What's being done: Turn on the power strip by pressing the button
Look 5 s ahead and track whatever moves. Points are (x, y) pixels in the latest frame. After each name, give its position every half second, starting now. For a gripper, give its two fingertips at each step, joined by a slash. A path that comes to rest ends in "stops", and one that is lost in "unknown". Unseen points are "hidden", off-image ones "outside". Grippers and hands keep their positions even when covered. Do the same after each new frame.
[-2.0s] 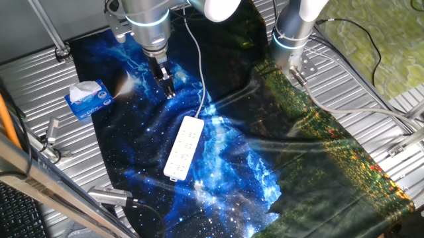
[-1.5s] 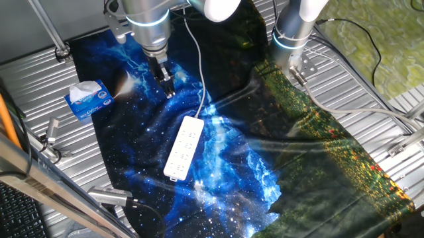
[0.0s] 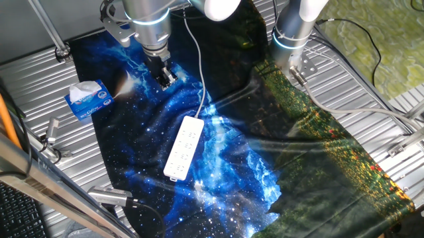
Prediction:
gripper: (164, 88)/(164, 88) (164, 88)/(164, 88) (165, 90)/(164, 89) (169, 98)/(162, 89) (170, 102)/(163, 90) (170, 105)/(163, 93) (170, 105)/(162, 92) (170, 103)/(162, 91) (171, 103)/(161, 92) (176, 106)/(166, 95) (188, 111)/(175, 97)

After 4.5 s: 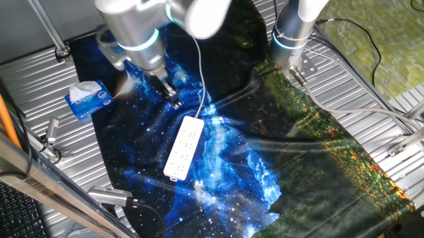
gripper: (176, 106)/(166, 95) (188, 111)/(175, 97) (189, 116)/(176, 101) (190, 119)/(177, 105) (189, 123)/(176, 108) (190, 125)/(177, 111) (190, 125)/(180, 113) stops

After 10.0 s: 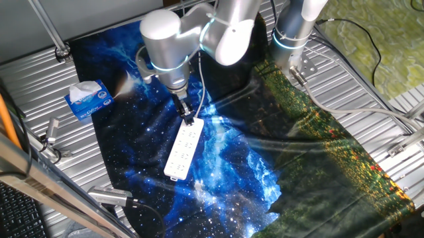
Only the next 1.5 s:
gripper: (189, 124)/(184, 112) (189, 122)/(183, 110) (187, 114)/(181, 102) (184, 110)/(183, 108)

